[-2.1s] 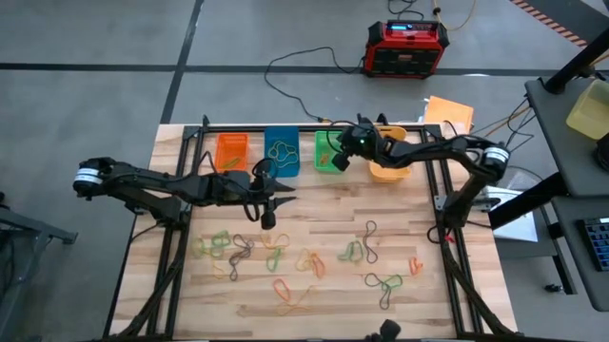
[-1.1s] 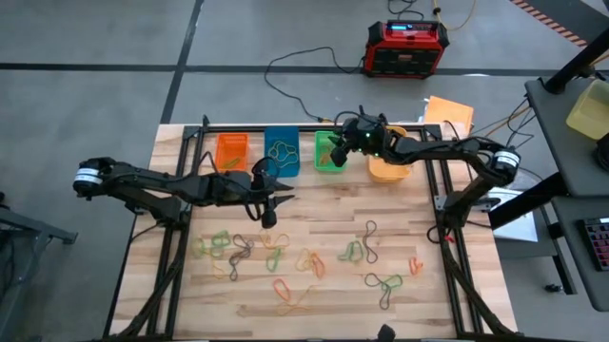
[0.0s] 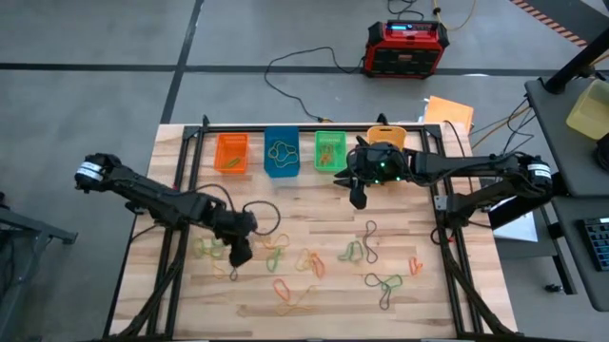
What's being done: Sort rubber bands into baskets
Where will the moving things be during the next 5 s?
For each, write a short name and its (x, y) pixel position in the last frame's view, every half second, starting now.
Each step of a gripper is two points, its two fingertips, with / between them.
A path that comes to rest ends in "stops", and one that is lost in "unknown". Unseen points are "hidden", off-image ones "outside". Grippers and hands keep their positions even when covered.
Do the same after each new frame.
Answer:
black rubber band: (239, 263) (239, 263) (239, 263) hidden hidden hidden hidden hidden (267, 231) stops
robot's left gripper: (248, 248)/(249, 252) (246, 250)/(247, 254) (246, 247)/(247, 249) (247, 248)/(247, 248) (248, 247)/(248, 250) (245, 249)/(246, 254) (246, 252)/(246, 252) (256, 241)/(256, 241) (266, 231)/(266, 231) stops
robot's right gripper: (334, 182)/(335, 178) (334, 182)/(334, 177) (334, 182)/(335, 177) (334, 182)/(334, 177) (334, 182)/(335, 177) (334, 182)/(335, 178) (334, 183)/(335, 178) (333, 185)/(334, 180) (306, 206)/(305, 197) (279, 219)/(275, 207) (272, 227)/(268, 218)

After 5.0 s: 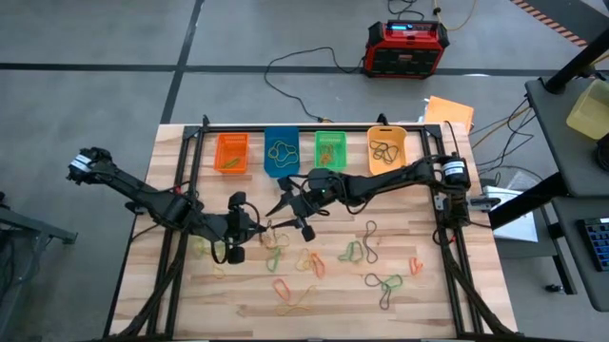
black rubber band: (268, 232) (270, 231) (271, 231) (285, 210) hidden hidden (385, 152) (385, 152) (385, 152) hidden hidden
robot's left gripper: (265, 230)/(265, 230) (266, 230)/(266, 230) (256, 227)/(256, 231) (245, 223)/(247, 230) (247, 221)/(250, 228) (250, 220)/(252, 227) (250, 220)/(252, 227) (249, 222)/(252, 229) (234, 250)/(237, 256) (217, 238)/(222, 242) (219, 232)/(224, 236)
robot's right gripper: (272, 227)/(268, 218) (271, 228)/(270, 226) (270, 225)/(270, 225) (282, 205)/(282, 205) (345, 165)/(345, 165) (390, 120)/(390, 120) (387, 135)/(387, 134) (387, 140)/(393, 135) (370, 146)/(377, 138) (358, 157)/(363, 148) (357, 156)/(362, 147)

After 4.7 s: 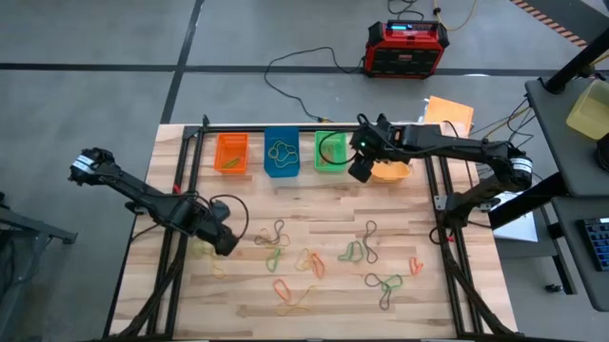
green rubber band: (216, 248) (216, 248) (216, 248) (216, 248) hidden hidden hidden (233, 151) hidden hidden (233, 151)
robot's left gripper: (219, 233)/(224, 237) (216, 235)/(222, 239) (213, 237)/(218, 241) (215, 239)/(215, 239) (229, 234)/(229, 234) (229, 179)/(229, 179) (229, 141)/(229, 141) (228, 141)/(228, 142) (226, 141)/(231, 145) (249, 151)/(254, 158) (263, 190)/(264, 198)
robot's right gripper: (358, 157)/(363, 148) (357, 157)/(362, 148) (357, 159)/(362, 150) (357, 158)/(362, 149) (357, 160)/(363, 151) (355, 161)/(360, 152) (351, 159)/(356, 150) (351, 159)/(357, 150) (351, 159)/(357, 150) (351, 167)/(356, 159) (349, 203)/(350, 193)

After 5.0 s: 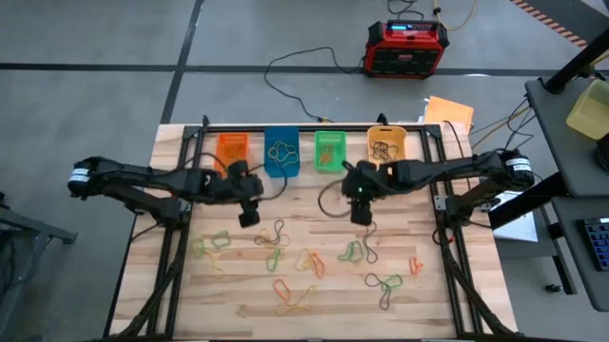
green rubber band: (356, 252) (356, 252) (356, 252) (356, 252) (356, 252) (356, 252) (352, 246) (347, 238) (341, 229) (328, 221) (310, 215)
robot's left gripper: (263, 190)/(264, 198) (267, 197)/(268, 206) (262, 178)/(264, 186) (267, 176)/(268, 185) (270, 178)/(270, 187) (270, 179)/(271, 188) (271, 181)/(271, 190) (273, 186)/(274, 195) (282, 194)/(282, 204) (288, 203)/(288, 212) (293, 204)/(293, 212)
robot's right gripper: (349, 203)/(350, 193) (374, 215)/(377, 207) (399, 217)/(404, 210) (393, 216)/(400, 210) (384, 238)/(390, 230) (358, 248)/(359, 238) (357, 246)/(358, 237) (356, 242)/(356, 242) (351, 220)/(351, 220) (316, 207)/(316, 207) (298, 202)/(298, 202)

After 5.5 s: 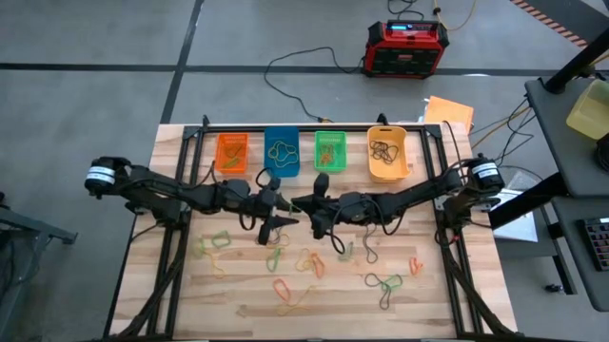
green rubber band: (292, 209) (289, 201) (286, 193) hidden hidden hidden hidden (234, 155) stops
robot's left gripper: (300, 214)/(299, 222) (300, 217)/(300, 217) (297, 207)/(297, 207) (255, 153)/(255, 153) (234, 151)/(234, 151) (232, 152)/(233, 153) (234, 154)/(240, 159) (256, 191)/(259, 198) (264, 233)/(264, 241) (265, 235)/(265, 243) (259, 238)/(260, 246)
robot's right gripper: (292, 201)/(292, 201) (293, 200)/(293, 199) (305, 199)/(306, 188) (317, 189)/(320, 178) (319, 186)/(321, 175) (319, 186)/(322, 175) (320, 186)/(322, 175) (320, 190)/(322, 178) (331, 194)/(333, 183) (340, 198)/(342, 187) (340, 198)/(341, 187)

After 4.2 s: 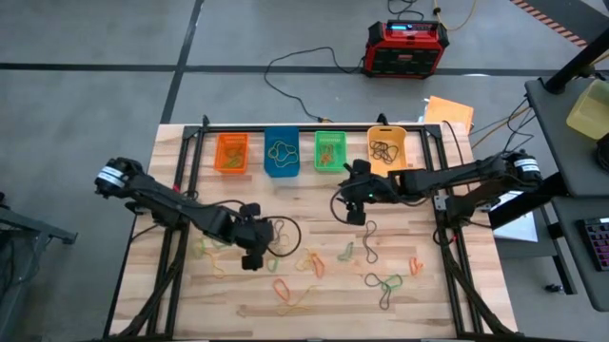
robot's left gripper: (265, 234)/(265, 243) (263, 236)/(264, 244) (256, 239)/(258, 246) (257, 243)/(257, 243) (271, 230)/(271, 230) (277, 220)/(277, 220) (271, 238)/(271, 242) (271, 241)/(270, 251) (270, 245)/(270, 250) (270, 245)/(270, 245) (270, 240)/(270, 240)

